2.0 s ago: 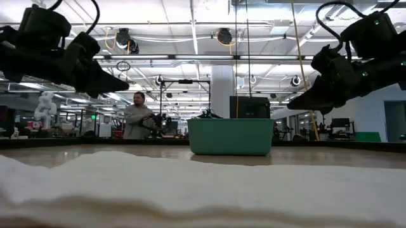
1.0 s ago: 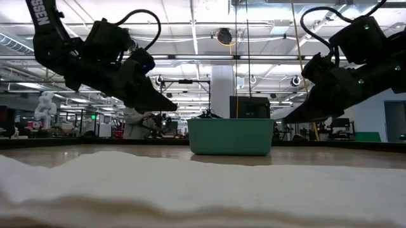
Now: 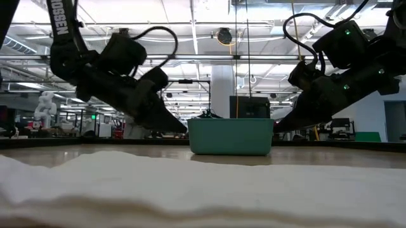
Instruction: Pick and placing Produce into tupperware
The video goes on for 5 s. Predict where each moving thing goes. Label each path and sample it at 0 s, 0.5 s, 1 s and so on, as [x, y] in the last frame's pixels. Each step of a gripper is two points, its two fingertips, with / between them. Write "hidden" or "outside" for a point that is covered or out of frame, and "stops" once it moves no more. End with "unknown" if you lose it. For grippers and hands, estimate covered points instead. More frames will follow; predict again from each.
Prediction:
robot's left gripper: [187, 131]/[187, 130] [195, 137]/[195, 136] [194, 137]/[194, 136] [195, 137]/[195, 136] [195, 137]/[195, 136] [195, 137]/[195, 136] [194, 138]/[194, 137] [190, 140]/[190, 139] [170, 121]/[169, 121] [148, 96]/[147, 95] [130, 74]/[130, 73]
robot's right gripper: [272, 131]/[272, 131] [272, 132]/[272, 132] [272, 131]/[272, 131] [272, 131]/[272, 131] [273, 132]/[273, 132] [273, 132]/[273, 132] [273, 132]/[273, 132] [276, 134]/[276, 134] [285, 120]/[285, 120] [289, 98]/[288, 98] [294, 83]/[294, 83]

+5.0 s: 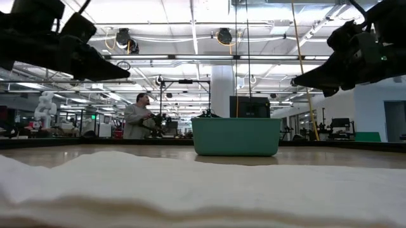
robot's left gripper: [130, 74]/[130, 73] [121, 67]/[121, 67] [116, 54]/[116, 53] [109, 45]/[108, 45] [102, 41]/[101, 40] [97, 44]/[96, 43] [97, 49]/[96, 49] stops
robot's right gripper: [294, 83]/[294, 83] [297, 66]/[297, 66] [302, 58]/[302, 58] [309, 50]/[309, 50] [313, 45]/[313, 45] [313, 51]/[313, 51] [313, 54]/[313, 54] stops

